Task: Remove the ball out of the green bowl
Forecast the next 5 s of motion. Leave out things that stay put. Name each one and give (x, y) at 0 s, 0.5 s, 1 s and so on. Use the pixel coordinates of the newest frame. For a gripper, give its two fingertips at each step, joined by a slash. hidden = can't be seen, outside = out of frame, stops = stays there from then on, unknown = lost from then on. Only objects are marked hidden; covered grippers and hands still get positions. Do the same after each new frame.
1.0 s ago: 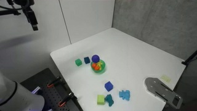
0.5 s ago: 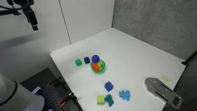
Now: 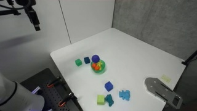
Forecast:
gripper: (38, 31)/(34, 24) (52, 31)/(47, 26) (67, 33)/(62, 29) (80, 39)/(74, 34) (88, 48)/(82, 44) (89, 50)/(84, 46) (94, 54)/(88, 49) (95, 57)/(90, 52) (96, 59)/(91, 54) (97, 60)/(93, 56) (97, 60)/(94, 56)

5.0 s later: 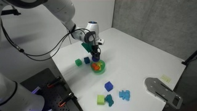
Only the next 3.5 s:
purple spiky ball: (96, 58) (101, 55) (107, 67) (106, 75) (96, 77) (83, 77) (75, 77) (72, 77)
gripper: (97, 60)/(94, 56) (102, 56)/(99, 53) (109, 68)/(107, 64) (108, 78)/(106, 73) (109, 72)/(106, 65) (102, 62)/(98, 54) (91, 51)/(87, 43) (86, 40)/(80, 33)

